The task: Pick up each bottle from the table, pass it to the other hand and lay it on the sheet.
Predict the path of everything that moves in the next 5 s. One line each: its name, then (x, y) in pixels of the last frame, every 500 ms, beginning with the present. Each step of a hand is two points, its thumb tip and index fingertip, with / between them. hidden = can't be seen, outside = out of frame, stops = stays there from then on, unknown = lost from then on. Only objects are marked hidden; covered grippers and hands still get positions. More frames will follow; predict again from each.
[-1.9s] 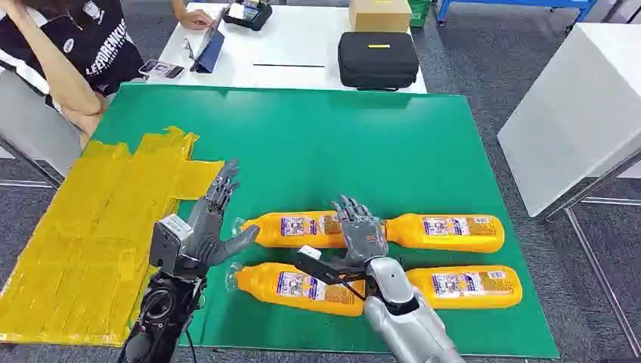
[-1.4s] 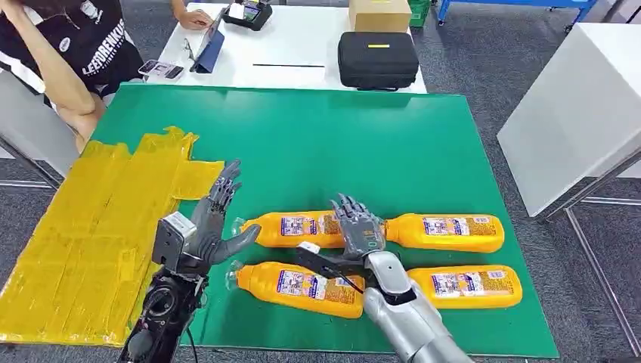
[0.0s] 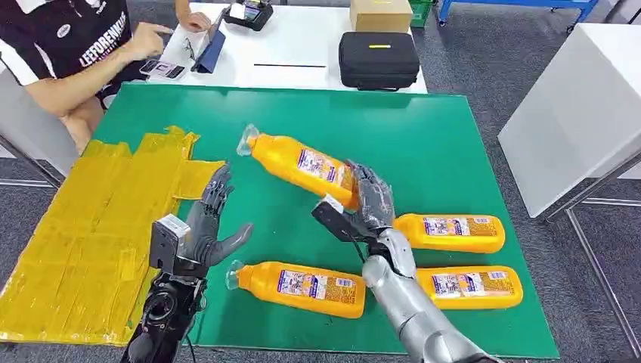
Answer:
orange detergent bottle: (303, 168) (288, 162) (272, 156) (249, 178) (226, 199) (215, 208) (186, 220) (189, 216) (200, 198) (194, 191) (164, 199)
left robot hand: (250, 227)/(226, 165) (261, 230)/(236, 166) (272, 234)/(245, 167) (265, 230)/(241, 161) (257, 227)/(236, 154) (249, 229)/(243, 177) (227, 241)/(218, 198) (230, 240)/(218, 194) (221, 224)/(195, 182) (203, 216)/(173, 176) (173, 221)/(154, 180)
right robot hand: (335, 209)/(350, 163) (316, 208)/(334, 160) (296, 207)/(319, 156) (271, 228)/(288, 175) (245, 250)/(258, 194) (235, 259)/(246, 199) (221, 270)/(232, 210) (238, 268)/(254, 206) (289, 253)/(330, 188) (326, 243)/(382, 177) (339, 242)/(400, 177)
human hand on the left: (160, 50)/(172, 31) (169, 56)/(182, 39) (178, 62)/(191, 46) (177, 64)/(191, 48) (176, 66)/(190, 51) (173, 62)/(185, 49) (156, 47)/(163, 37) (143, 70)/(149, 72) outside outside outside

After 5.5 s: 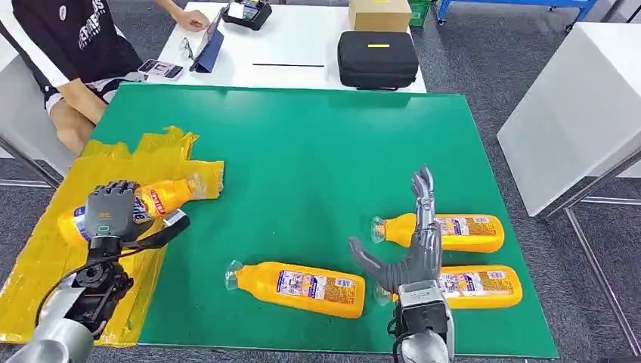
orange detergent bottle: (134, 207) (149, 211) (163, 215) (173, 218) (174, 218) (174, 221) (175, 221) (174, 221) (174, 221) (186, 193) (204, 152)
left robot hand: (143, 227)/(134, 185) (160, 234)/(148, 187) (176, 241)/(163, 189) (189, 241)/(173, 189) (194, 231)/(176, 183) (168, 199)/(138, 153) (184, 206)/(158, 151) (219, 222)/(189, 159) (209, 234)/(174, 167) (209, 231)/(169, 167) (210, 229)/(169, 166)
right robot hand: (352, 241)/(417, 176) (351, 238)/(414, 173) (351, 236)/(412, 170) (351, 234)/(412, 168) (354, 232)/(415, 167) (360, 233)/(416, 170) (383, 241)/(405, 181) (429, 266)/(435, 206) (471, 259)/(476, 204) (473, 239)/(482, 187) (462, 239)/(465, 192)
human hand on the right: (198, 28)/(207, 25) (199, 28)/(208, 25) (199, 28)/(209, 25) (199, 28)/(209, 25) (199, 28)/(209, 25) (199, 28)/(209, 25) (195, 27)/(205, 24) (174, 21)/(184, 16) (113, 154)/(127, 158) (107, 173)/(133, 185) (156, 142)/(182, 142)

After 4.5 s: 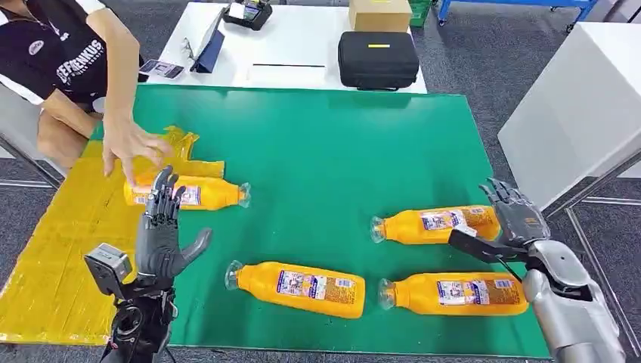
orange detergent bottle: (186, 193) (204, 152) (222, 112) (229, 47) (238, 83) stops
orange detergent bottle: (439, 225) (436, 223) (434, 221) (429, 208) (411, 167) (365, 154) (308, 165) (260, 190) (257, 191) (256, 195) (255, 200)
left robot hand: (209, 231)/(169, 167) (210, 229)/(169, 166) (210, 228)/(169, 164) (208, 231)/(166, 168) (213, 242)/(175, 174) (250, 239)/(225, 164) (259, 231)/(234, 157) (267, 228)/(235, 165) (265, 231)/(237, 166) (266, 234)/(239, 167) (267, 237)/(240, 167)
right robot hand: (473, 239)/(482, 187) (462, 239)/(465, 192) (451, 239)/(448, 198) (446, 227)/(444, 194) (425, 199)/(433, 153) (356, 190)/(389, 151) (302, 203)/(336, 162) (267, 235)/(286, 177) (262, 239)/(286, 187) (262, 241)/(282, 189) (262, 244)/(277, 191)
human hand on the right: (107, 173)/(133, 185) (156, 142)/(182, 142) (205, 110)/(231, 99) (210, 60)/(222, 58) (221, 95)/(232, 92) (113, 49)/(121, 52) (164, 43)/(176, 42) (178, 41)/(201, 42) (176, 37)/(194, 38) (172, 44)/(188, 46) (169, 51)/(182, 54)

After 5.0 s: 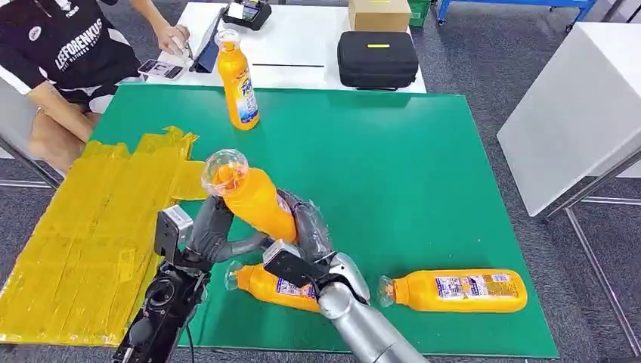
orange detergent bottle: (255, 200) (249, 206) (248, 209) (251, 208) (246, 208) (237, 207) (233, 207) (225, 202) (209, 190) (184, 187) (180, 195)
left robot hand: (267, 237)/(240, 167) (266, 236)/(245, 167) (268, 234)/(251, 166) (271, 232)/(255, 163) (265, 229)/(251, 161) (255, 225)/(245, 159) (251, 221)/(243, 168) (246, 214)/(237, 178) (237, 200)/(225, 170) (213, 200)/(198, 165) (203, 219)/(194, 170)
right robot hand: (262, 244)/(277, 191) (261, 246)/(272, 193) (263, 245)/(271, 193) (267, 244)/(276, 191) (265, 244)/(273, 191) (260, 243)/(265, 191) (256, 242)/(261, 191) (259, 243)/(270, 189) (270, 245)/(298, 183) (305, 239)/(350, 174) (358, 226)/(417, 163)
human hand on the right: (169, 51)/(182, 54) (172, 56)/(185, 55) (177, 43)/(189, 40) (187, 15)/(201, 12) (196, 9)/(213, 7) stops

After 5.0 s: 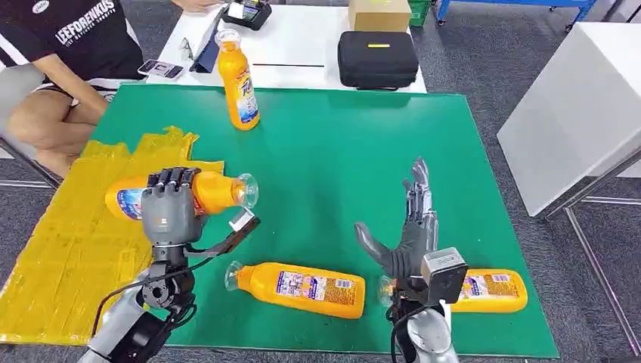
orange detergent bottle: (180, 195) (174, 210) (167, 221) (155, 220) (151, 216) (165, 198) (165, 199) (162, 216) stops
orange detergent bottle: (298, 287) (298, 287) (298, 287) (298, 287) (298, 287) (298, 287) (298, 287) (299, 279) (299, 274) (299, 270) (283, 265)
left robot hand: (203, 219)/(194, 170) (199, 233)/(194, 188) (195, 244)/(192, 199) (186, 242)/(183, 186) (183, 239)/(171, 180) (190, 209)/(162, 165) (185, 206)/(154, 159) (221, 193)/(190, 134) (233, 199)/(199, 131) (245, 206)/(207, 127) (238, 216)/(199, 134)
right robot hand: (358, 226)/(417, 163) (374, 223)/(436, 164) (388, 221)/(452, 164) (390, 220)/(457, 164) (378, 228)/(439, 168) (340, 252)/(371, 183) (329, 274)/(338, 207) (329, 306)/(324, 244) (327, 302)/(322, 245) (325, 298)/(320, 247) (317, 294)/(309, 245)

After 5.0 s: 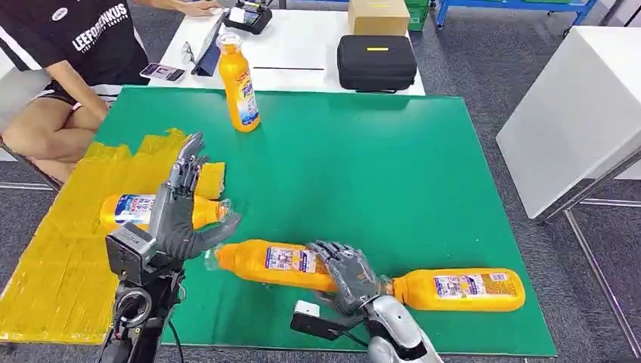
orange detergent bottle: (164, 213) (164, 212) (163, 212) (163, 212) (163, 212) (163, 212) (164, 206) (165, 198) (171, 191) (192, 183) (192, 183)
orange detergent bottle: (283, 265) (329, 208) (362, 170) (348, 171) (289, 193) (265, 209) (257, 212) (253, 212) (244, 209) (215, 197) (186, 185)
left robot hand: (238, 216)/(199, 134) (234, 217)/(198, 137) (241, 223)/(208, 142) (264, 244)/(255, 156) (269, 231)/(246, 156) (264, 227)/(253, 153) (256, 221)/(249, 157) (247, 213)/(242, 163) (237, 205)/(231, 166) (220, 193)/(205, 157) (216, 189)/(190, 152)
right robot hand: (317, 294)/(309, 245) (342, 254)/(362, 207) (359, 226)/(398, 181) (350, 228)/(387, 183) (301, 245)/(327, 198) (278, 259)/(300, 209) (273, 261)/(297, 208) (273, 260)/(300, 203) (277, 257)/(310, 195) (315, 248)/(356, 181) (396, 255)/(425, 178)
human hand on the right: (204, 14)/(219, 8) (204, 13)/(219, 7) (204, 13)/(218, 6) (204, 13)/(218, 6) (204, 12)/(218, 5) (204, 12)/(218, 5) (159, 66)/(180, 64) (102, 134)/(132, 138) (71, 177)/(103, 183) (137, 138)/(150, 137) (178, 162)/(202, 160)

